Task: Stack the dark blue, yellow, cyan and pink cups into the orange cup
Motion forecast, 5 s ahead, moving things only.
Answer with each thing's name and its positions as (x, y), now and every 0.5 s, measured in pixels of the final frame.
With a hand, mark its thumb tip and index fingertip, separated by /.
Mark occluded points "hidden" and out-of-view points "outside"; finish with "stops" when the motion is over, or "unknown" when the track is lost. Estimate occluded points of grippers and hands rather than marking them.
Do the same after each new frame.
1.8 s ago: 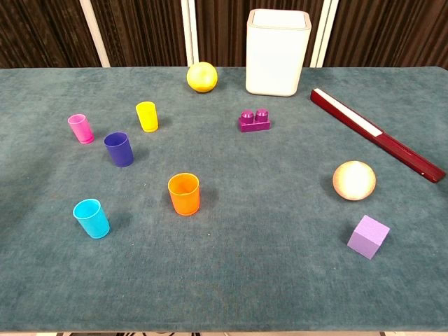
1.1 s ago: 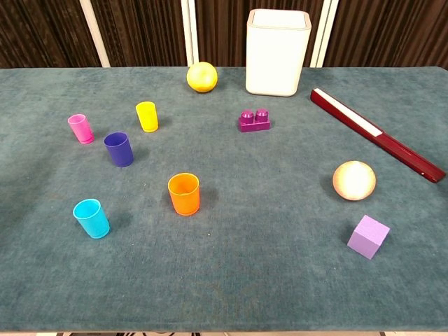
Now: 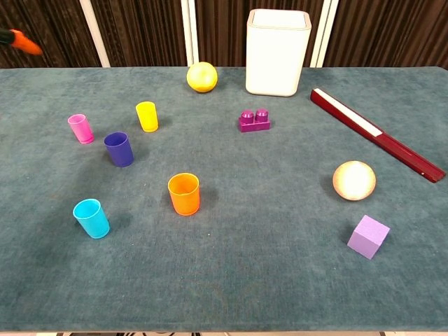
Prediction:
dark blue cup: (119, 149) (119, 149) (119, 149) (119, 149) (118, 150) (131, 136) (154, 138) (169, 156) (173, 166) (175, 173) (182, 189)
five-fingered robot hand: (0, 112)/(41, 53) (77, 138)/(113, 90) (108, 147)/(134, 115) (105, 155)/(127, 128) (112, 152)/(126, 137) (124, 138)/(138, 122) (143, 140)/(163, 122) (157, 159)/(179, 140) (162, 169)/(183, 151) (165, 177)/(184, 159) (164, 179)/(200, 142)

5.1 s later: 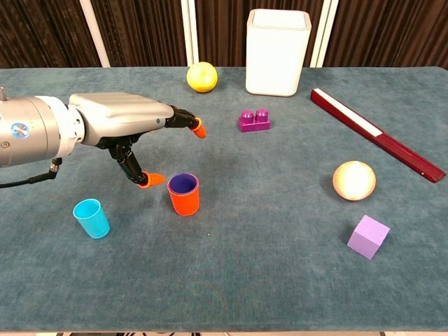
yellow cup: hidden (147, 117) (147, 117) (147, 117) (147, 117) (147, 117) (146, 117) (147, 117) (161, 116) (171, 125) (178, 150)
five-fingered robot hand: (164, 179)/(204, 137) (144, 135)/(183, 86) (130, 99)/(159, 58) (137, 95)/(157, 63) (140, 110)/(156, 86) (141, 120)/(152, 101) (142, 120)/(150, 106) (145, 118)/(152, 106) (157, 117)/(168, 105) (164, 126)/(180, 114) (169, 150)/(189, 138)

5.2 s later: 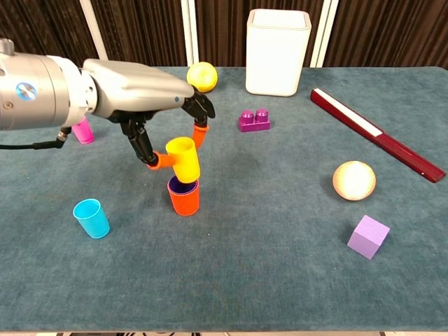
yellow cup: (183, 160) (186, 170) (179, 177) (180, 185) (185, 191) stops
cyan cup: (92, 218) (92, 218) (92, 218) (92, 218) (92, 218) (92, 218) (92, 218) (92, 218) (95, 215) (106, 201) (152, 146)
five-fingered robot hand: (175, 160)/(196, 148) (178, 171)/(199, 158) (169, 180)/(193, 163) (135, 183)/(172, 154) (83, 187)/(136, 142) (43, 208)/(96, 166) (62, 221)/(102, 194) (73, 217)/(101, 199) (80, 214)/(103, 198) (91, 201)/(112, 185) (138, 146)/(156, 128)

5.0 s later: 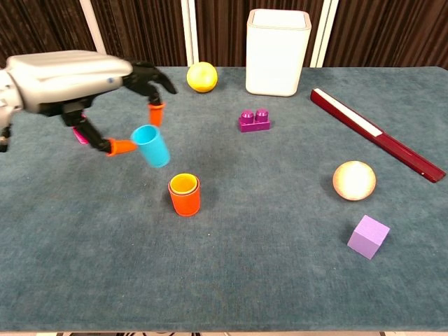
cyan cup: (150, 146) (177, 158) (177, 169) (184, 182) (184, 190) stops
five-fingered robot hand: (137, 145)/(155, 127) (163, 157)/(182, 140) (164, 168)/(182, 151) (163, 172)/(194, 148) (137, 154)/(174, 117) (94, 113)/(119, 81) (87, 117)/(106, 94) (83, 124)/(99, 104) (74, 124)/(85, 112) (73, 126)/(84, 113) (70, 127)/(78, 117)

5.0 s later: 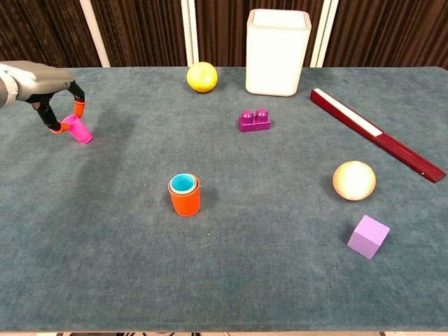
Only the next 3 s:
dark blue cup: (185, 193) (185, 193) (185, 193) (185, 193) (181, 191) (175, 189) (176, 189)
yellow cup: (185, 191) (185, 191) (185, 191) (185, 191) (181, 189) (175, 187) (176, 187)
cyan cup: (184, 190) (184, 190) (184, 190) (184, 190) (180, 189) (174, 186) (175, 186)
pink cup: (77, 129) (105, 118) (153, 149) (166, 167) (166, 167) (168, 170) (174, 182)
orange cup: (185, 195) (185, 195) (185, 195) (185, 195) (181, 193) (176, 190) (176, 190)
five-fingered robot hand: (70, 127)/(78, 118) (97, 115)/(106, 105) (140, 143)/(156, 133) (153, 161)/(170, 151) (156, 164)/(172, 153) (158, 166)/(179, 152) (157, 172)/(193, 147)

